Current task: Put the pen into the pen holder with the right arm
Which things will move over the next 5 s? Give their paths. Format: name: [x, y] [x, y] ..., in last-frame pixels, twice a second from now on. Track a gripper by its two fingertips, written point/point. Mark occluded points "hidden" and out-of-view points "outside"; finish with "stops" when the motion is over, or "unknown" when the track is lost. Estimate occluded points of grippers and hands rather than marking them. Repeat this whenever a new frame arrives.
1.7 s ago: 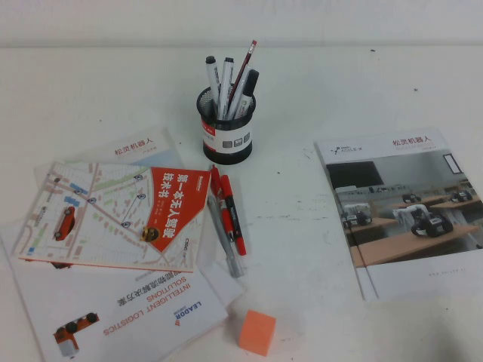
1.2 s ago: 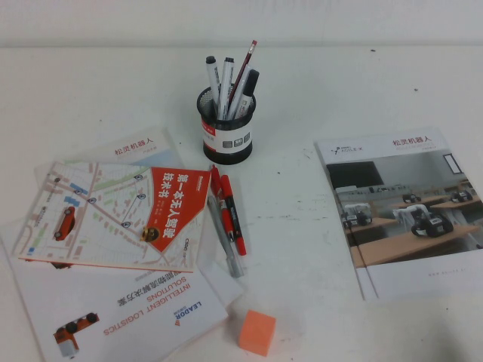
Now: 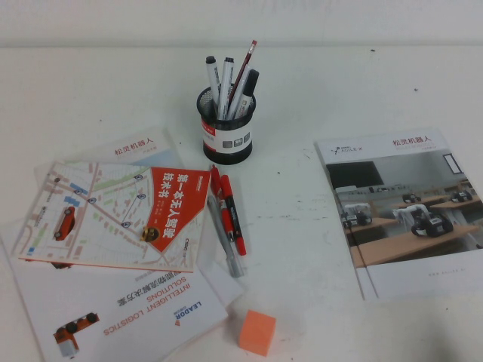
red and black marker pen: [233, 214] [233, 214] [233, 214] [233, 214] [233, 214] [233, 214] [233, 214] [233, 214] [239, 213] [253, 200] [269, 180]
robot's right gripper: outside outside outside outside [438, 251]/[438, 251] [347, 223]/[347, 223] [252, 199]/[269, 194] [233, 204]/[249, 198] [234, 212]/[250, 206] [239, 193]/[244, 191] [262, 173]/[268, 172]

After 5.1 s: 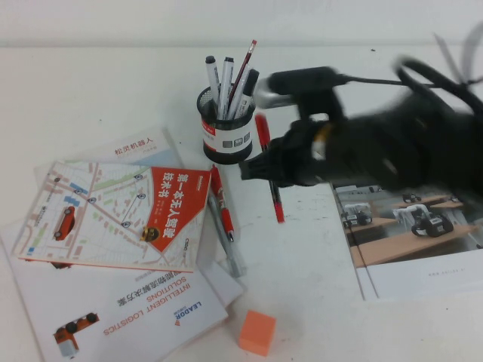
red and black marker pen: [270, 168] [235, 69] [235, 60] [229, 112] stops
robot's right gripper: [266, 165]/[271, 164] [230, 67]/[236, 66] [232, 54]/[241, 52] [241, 35]/[249, 35] [326, 59]/[326, 59] [393, 143]/[393, 143] [436, 177]/[436, 177] outside outside outside outside

